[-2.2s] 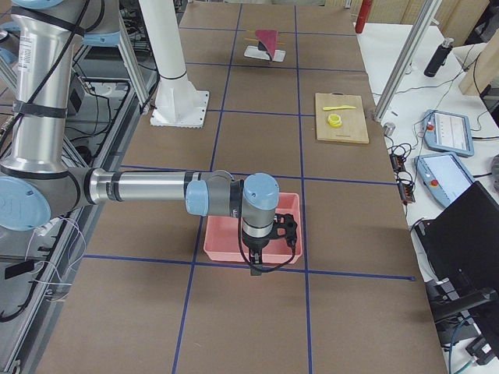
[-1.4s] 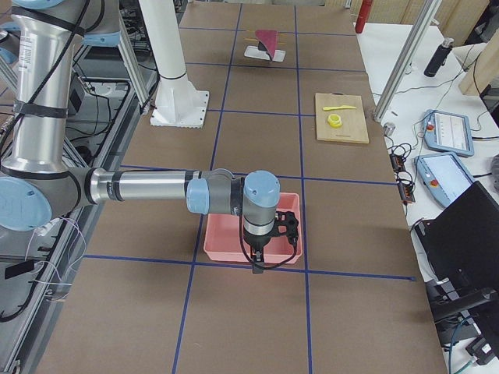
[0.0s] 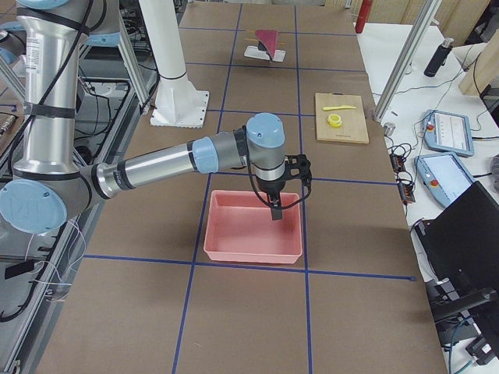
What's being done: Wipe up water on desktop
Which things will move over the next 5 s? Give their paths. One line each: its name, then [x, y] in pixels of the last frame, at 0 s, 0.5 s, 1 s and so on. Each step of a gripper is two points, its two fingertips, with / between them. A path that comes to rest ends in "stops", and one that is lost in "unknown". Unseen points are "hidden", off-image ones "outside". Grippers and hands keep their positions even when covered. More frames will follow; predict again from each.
pink cloth: [267, 42] [267, 42] [267, 42] [268, 41] [270, 39] [271, 37] [277, 36] [283, 36] [282, 39] [274, 46] [270, 50]
robot's left gripper: outside [288, 7]/[285, 12] [276, 26]/[272, 29] [273, 32]/[270, 34] [272, 33]/[271, 34] [274, 29]/[273, 29] [280, 24]/[280, 24] [289, 21]/[290, 21] [285, 32]/[286, 32] [275, 38]/[276, 38] [273, 36]/[273, 36]
robot's right gripper: [272, 191]/[277, 215] [278, 170]/[277, 191] [276, 163]/[275, 183] [276, 163]/[276, 183] [276, 163]/[276, 183] [277, 160]/[276, 180] [282, 144]/[284, 163] [280, 97]/[287, 111] [266, 74]/[275, 84] [269, 64]/[277, 74] [269, 69]/[277, 78]

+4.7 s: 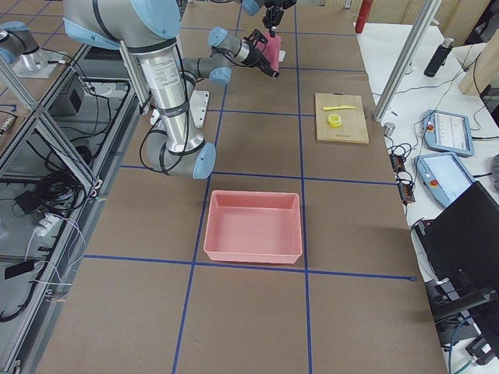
pink cloth: [271, 50] [269, 50] [267, 51] [265, 54] [264, 57] [263, 58] [266, 70] [273, 92] [276, 114] [268, 139] [261, 164]
robot's left gripper: [273, 37]/[274, 37] [272, 36]/[273, 36] [271, 36]/[271, 36] [267, 39]/[267, 39] [264, 41]/[264, 41] [263, 41]/[266, 39] [276, 34]/[282, 29] [293, 24]/[295, 23] [295, 7]/[294, 11] outside outside
robot's right gripper: [270, 66]/[278, 75] [268, 71]/[276, 80] [264, 70]/[272, 78] [265, 67]/[273, 74] [267, 67]/[273, 72] [269, 73]/[270, 73] [273, 73]/[273, 73] [280, 97]/[280, 97] [275, 130]/[275, 131] [262, 143]/[262, 143] [257, 168]/[257, 169]

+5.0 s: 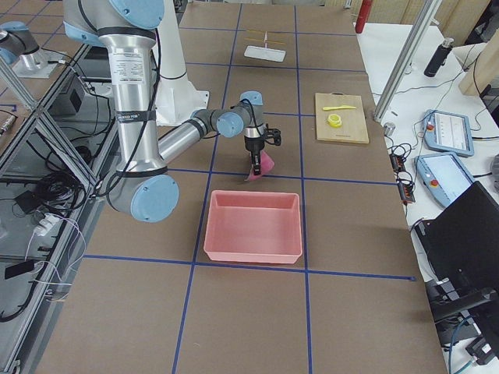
pink cloth: [260, 165] [263, 140] [265, 115] [264, 107] [259, 123] [255, 139] [254, 128] [253, 112] [253, 126] [253, 146] [253, 167]
robot's right gripper: [257, 170]/[257, 170] [266, 155]/[266, 156] [263, 112]/[263, 112] [257, 116]/[257, 117] [245, 158]/[245, 158] [245, 162]/[245, 162] [247, 118]/[247, 118] [248, 101]/[248, 102] [241, 139]/[241, 140] [250, 142]/[250, 142] [251, 164]/[251, 164]

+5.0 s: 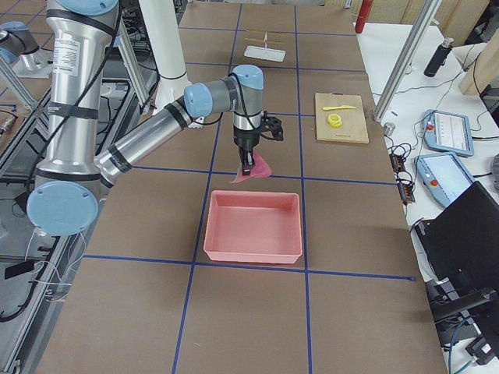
pink cloth: [253, 168] [240, 196] [241, 214] [242, 233] stops
robot's right gripper: [249, 166]/[250, 167] [231, 203]/[231, 204] [231, 223]/[231, 225] [236, 206]/[240, 223] [246, 209]/[245, 232] [238, 226]/[235, 251] [242, 222]/[240, 247] stops

